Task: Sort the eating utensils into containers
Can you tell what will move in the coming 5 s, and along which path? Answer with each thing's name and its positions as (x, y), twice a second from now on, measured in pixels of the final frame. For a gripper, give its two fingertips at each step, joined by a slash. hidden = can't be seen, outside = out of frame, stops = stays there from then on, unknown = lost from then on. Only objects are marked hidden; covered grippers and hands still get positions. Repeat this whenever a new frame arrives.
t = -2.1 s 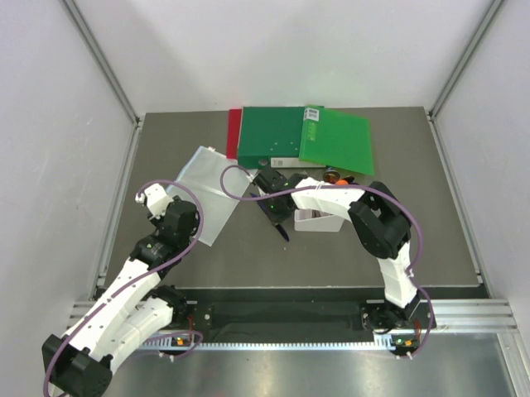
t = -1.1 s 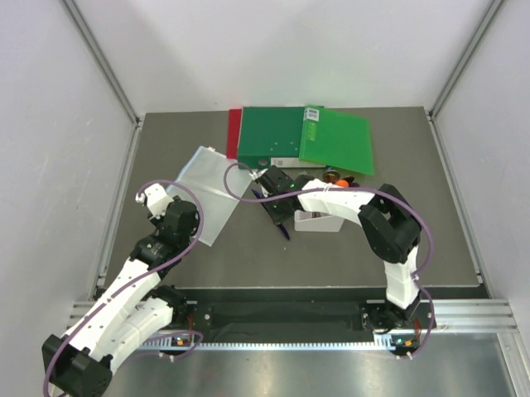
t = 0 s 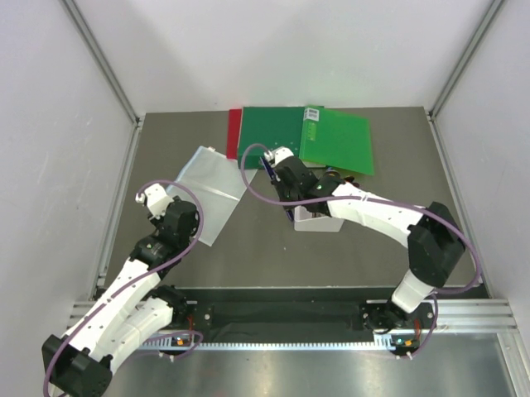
blue plastic knife: (277, 189) (267, 197) (251, 201) (248, 202) (248, 202) (248, 202) (248, 202) (248, 202) (248, 202) hidden hidden
robot's left gripper: (174, 221)/(186, 213) (177, 222)/(188, 215) (179, 222)/(190, 216) (179, 223)/(191, 217) (179, 223)/(191, 217) (181, 224)/(192, 218) (183, 223)/(194, 217) (187, 226)/(199, 220) (192, 228)/(203, 223) stops
robot's right gripper: (283, 198)/(284, 198) (301, 199)/(301, 199) (306, 197)/(306, 197) (299, 194)/(299, 194) (295, 197)/(295, 197) (283, 191)/(286, 190) (272, 193)/(279, 189) (271, 200)/(282, 195) (261, 219)/(273, 212) (261, 219)/(273, 212) (243, 227)/(259, 214)

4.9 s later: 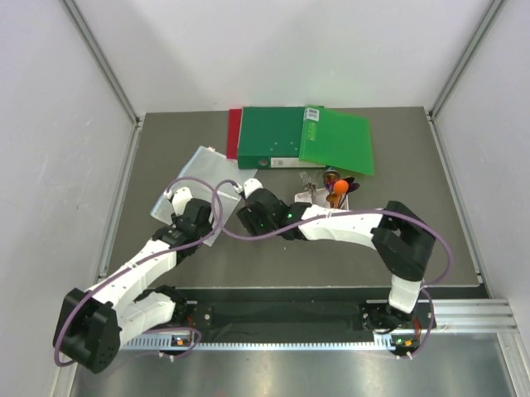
blue plastic knife: hidden (248, 202) (248, 202) (248, 202) (246, 208) (270, 228) (272, 230) (270, 230) stops
robot's left gripper: (194, 231)/(205, 226) (189, 227)/(200, 222) (179, 228)/(190, 222) stops
robot's right gripper: (249, 229)/(263, 219) (246, 211)/(262, 199) (247, 210)/(259, 200) (244, 210)/(252, 203) (247, 210)/(248, 210) (276, 231)/(276, 231) (276, 226)/(276, 226) (272, 231)/(278, 226) (271, 234)/(271, 234) stops

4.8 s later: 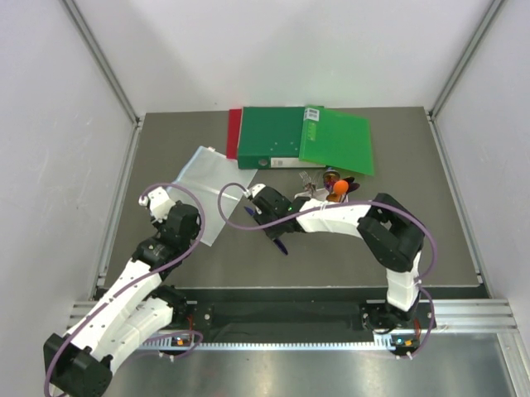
robot's left gripper: (177, 226)/(188, 219) (175, 225)/(186, 218) (173, 226)/(185, 218) (173, 226)/(185, 219) (174, 226)/(185, 219) (168, 226)/(179, 217) (165, 228)/(177, 218) (177, 224)/(189, 215) (197, 206)/(209, 197) (187, 211)/(199, 202) (185, 215)/(197, 206)
robot's right gripper: (269, 232)/(269, 232) (268, 226)/(268, 226) (264, 229)/(272, 222) (266, 228)/(267, 228) (266, 227)/(267, 227) (269, 223)/(269, 223) (267, 221)/(274, 216) (270, 224)/(279, 219) (263, 219)/(276, 212) (268, 231)/(280, 224) (272, 229)/(279, 225)

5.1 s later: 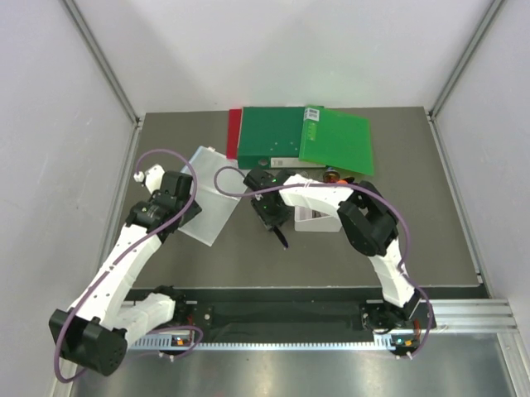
blue plastic knife: (270, 224) (268, 225) (268, 225) (268, 225) (266, 224) (262, 223) (263, 222) (265, 218) (267, 214) (268, 212) (270, 209)
robot's left gripper: (181, 217)/(193, 208) (179, 219)/(191, 210) (178, 219)/(191, 210) (177, 219)/(189, 211) (176, 219)/(189, 211) (175, 219)/(188, 211) (172, 219)/(185, 211) (172, 218)/(185, 210) (172, 218)/(185, 210) (193, 218)/(206, 210) (208, 214)/(216, 202)
robot's right gripper: (271, 230)/(279, 225) (271, 229)/(271, 228) (271, 230)/(272, 230) (270, 229)/(271, 228) (267, 228)/(267, 228) (264, 227)/(264, 227) (266, 224)/(267, 224) (270, 220)/(271, 219) (271, 217)/(272, 217) (272, 215)/(273, 215) (275, 211)/(275, 210)

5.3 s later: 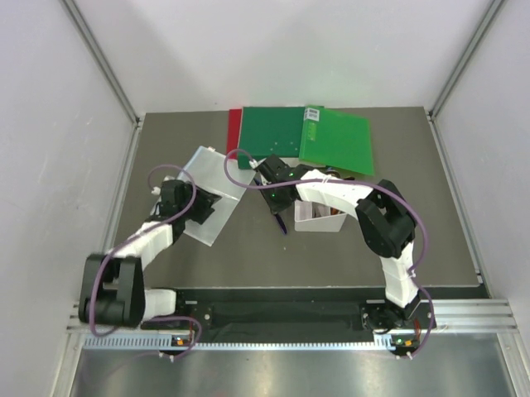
blue plastic knife: (271, 207) (269, 206) (268, 207) (268, 208) (269, 209) (269, 210) (271, 188) (285, 174) (290, 178) (293, 184) (296, 189)
robot's left gripper: (213, 209)/(219, 197) (244, 196)/(247, 187) (250, 192)/(253, 185) (255, 198)/(259, 191) (267, 197)/(269, 193) (269, 196)/(269, 196) (270, 172)/(270, 172) (287, 155)/(287, 155) (298, 172)/(298, 172) (299, 173)/(304, 174) (288, 163)/(300, 163)
robot's right gripper: (274, 211)/(275, 211) (273, 210)/(273, 210) (272, 211)/(272, 211) (272, 213)/(272, 213) (272, 213)/(272, 213) (272, 214)/(272, 214) (277, 177)/(280, 176) (309, 133)/(312, 132) (322, 144)/(325, 143) (325, 150)/(328, 150) (326, 154)/(332, 153)

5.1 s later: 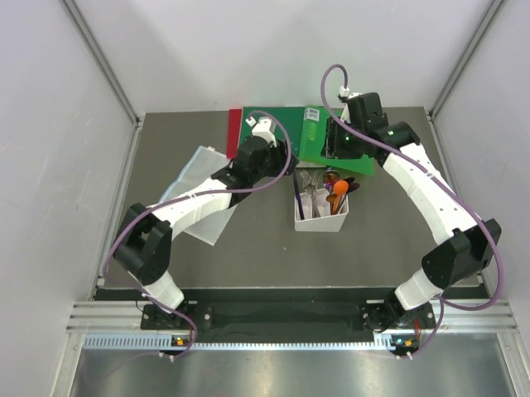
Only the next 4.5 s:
blue plastic knife: (296, 190) (297, 191) (298, 191) (297, 190) (294, 190) (288, 190) (282, 190) (279, 190) (276, 190) (274, 190)
white utensil caddy: (320, 211) (320, 211) (320, 211) (317, 212) (312, 213) (307, 212) (303, 211) (301, 210) stops
robot's left gripper: (285, 160)/(298, 160) (239, 129)/(258, 124) (230, 169)/(248, 166) (232, 175)/(248, 172) (227, 181)/(243, 177) (220, 178)/(236, 174) stops
robot's right gripper: (324, 153)/(336, 153) (349, 146)/(370, 149) (365, 183)/(383, 191) (344, 214)/(361, 219) (335, 206)/(353, 209) (324, 201)/(341, 204) (328, 212)/(347, 213) (319, 204)/(338, 205) (320, 206)/(340, 207) (325, 210)/(345, 209)

